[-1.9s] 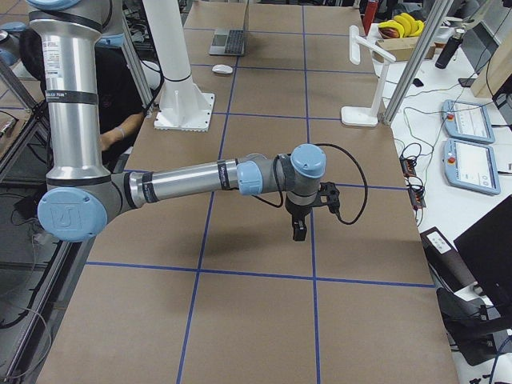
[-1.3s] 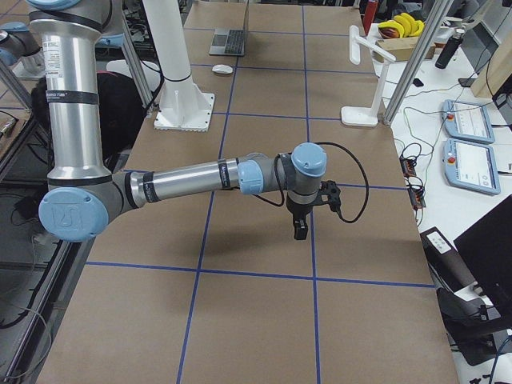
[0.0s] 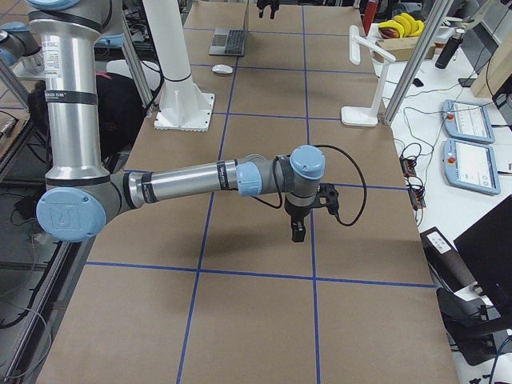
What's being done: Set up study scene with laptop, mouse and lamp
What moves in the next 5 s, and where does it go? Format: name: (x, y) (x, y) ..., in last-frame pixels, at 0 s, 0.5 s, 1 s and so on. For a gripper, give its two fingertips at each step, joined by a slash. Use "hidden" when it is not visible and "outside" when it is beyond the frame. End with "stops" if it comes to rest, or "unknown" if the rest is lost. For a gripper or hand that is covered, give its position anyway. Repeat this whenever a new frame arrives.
robot's left gripper: (268, 21)/(257, 19) (258, 26)/(246, 23) (252, 25)/(239, 22) (249, 25)/(237, 22) (248, 25)/(235, 21) (249, 24)/(235, 21) (249, 25)/(235, 22) (249, 25)/(236, 22) (251, 24)/(239, 22) (249, 24)/(239, 22) (246, 24)/(241, 23)

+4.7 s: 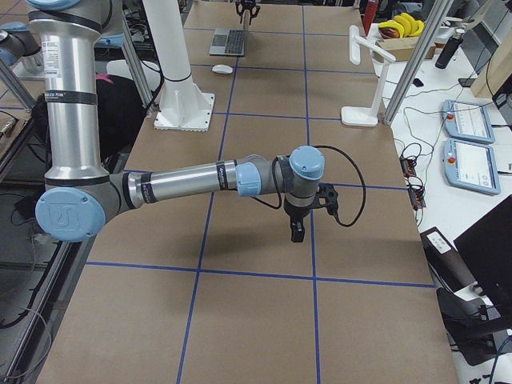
grey laptop: (230, 40) (230, 40) (231, 40) (231, 40) (236, 41) (240, 42) (255, 49) (268, 56) (278, 62) (288, 68) (292, 76)
robot's left gripper: (247, 24)/(240, 23) (246, 24)/(242, 24) (245, 23)/(244, 23) (246, 22)/(246, 21) (249, 19)/(248, 19) (256, 18)/(255, 18) (270, 22)/(270, 22) (284, 26)/(283, 26) (294, 36)/(293, 36) (301, 43)/(300, 43) (306, 53)/(305, 53)
robot's right gripper: (291, 214)/(295, 239) (290, 216)/(294, 241) (290, 217)/(294, 242) (290, 217)/(294, 242) (290, 217)/(294, 242) (290, 220)/(293, 245) (287, 230)/(289, 255) (286, 235)/(287, 261) (284, 239)/(285, 264) (281, 245)/(281, 271) (280, 247)/(280, 273)

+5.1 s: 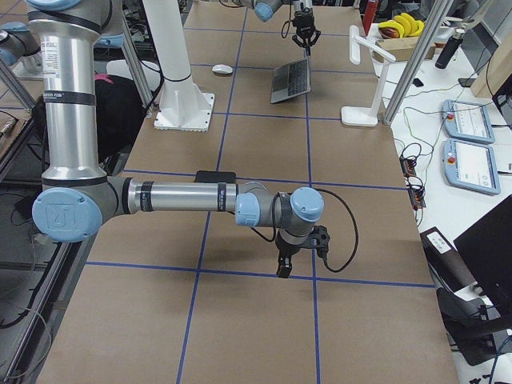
grey laptop: (293, 78) (294, 82) (292, 85) (293, 87) stops
robot's left gripper: (308, 55)/(307, 55) (311, 62)/(310, 62) (309, 69)/(308, 70) (310, 70)/(309, 70) (311, 70)/(310, 70) (318, 67)/(306, 69) (319, 61)/(302, 65) (306, 46)/(289, 52) (298, 23)/(286, 29) (287, 18)/(281, 25) (280, 21)/(277, 28)
robot's right gripper: (280, 248)/(280, 273) (282, 239)/(283, 264) (283, 225)/(283, 250) (282, 226)/(282, 251) (282, 226)/(282, 251) (282, 225)/(282, 251) (283, 224)/(283, 249) (284, 211)/(285, 237) (275, 185)/(279, 210) (270, 158)/(274, 179) (262, 157)/(262, 177)

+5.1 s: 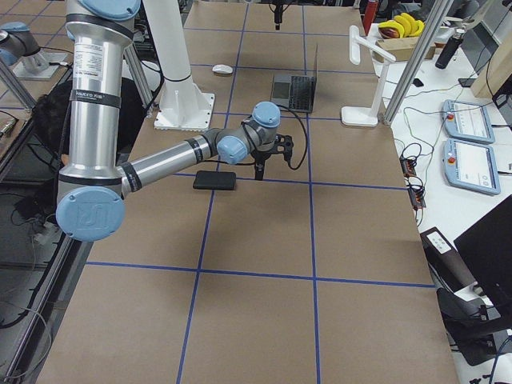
black mouse pad: (214, 180) (214, 180) (214, 180) (214, 180) (214, 180) (214, 180) (214, 180) (217, 178) (227, 173) (237, 167) (262, 145)
robot's left gripper: (277, 24)/(275, 31) (264, 36)/(263, 43) (252, 44)/(251, 51) (247, 47)/(246, 54) (246, 48)/(244, 55) (246, 48)/(244, 55) (245, 47)/(244, 55) (245, 47)/(243, 54) (245, 47)/(243, 54) (244, 47)/(242, 54) (240, 48)/(237, 57)
robot's right gripper: (256, 159)/(255, 179) (241, 162)/(240, 181) (231, 167)/(231, 186) (226, 173)/(226, 191) (222, 175)/(221, 192) (219, 179)/(219, 193) (216, 182)/(216, 191) (217, 185)/(217, 188) (221, 182)/(221, 183) (236, 163)/(236, 164) (264, 136)/(264, 136)

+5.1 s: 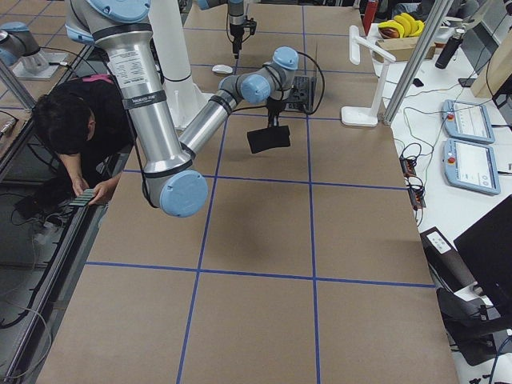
black mouse pad: (269, 139) (283, 131) (295, 124) (294, 135) (293, 146) stops
robot's left gripper: (239, 49)/(236, 58) (233, 54)/(229, 63) (229, 58)/(225, 68) (227, 60)/(224, 70) (227, 60)/(223, 70) (226, 61)/(223, 70) (224, 63)/(221, 72) (223, 64)/(221, 72) stops
robot's right gripper: (269, 129)/(269, 130) (288, 115)/(289, 115) (297, 112)/(297, 113) (297, 113)/(297, 114) (296, 114)/(298, 116) (296, 106)/(301, 117) stops

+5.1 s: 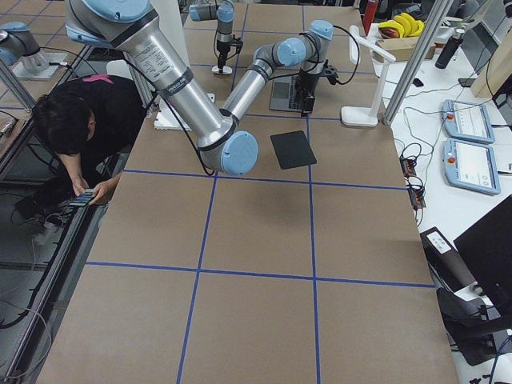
white computer mouse: (222, 70) (223, 69) (224, 69) (228, 70) (240, 73) (255, 78) (264, 89) (274, 99) (283, 107) (290, 113) (294, 119)
robot's left gripper: (222, 67)/(220, 72) (221, 66)/(218, 72) (222, 65)/(220, 70) (227, 68)/(225, 73) (243, 70)/(241, 76) (259, 75)/(256, 81) (265, 86)/(263, 92) (272, 98)/(271, 104) (283, 105)/(282, 112) (290, 111)/(290, 117) (293, 116)/(293, 122)
robot's right gripper: (297, 103)/(303, 116) (297, 104)/(303, 117) (297, 105)/(303, 119) (297, 107)/(303, 120) (298, 108)/(305, 121) (301, 108)/(308, 122) (304, 115)/(313, 129) (306, 117)/(314, 131) (310, 120)/(319, 134) stops

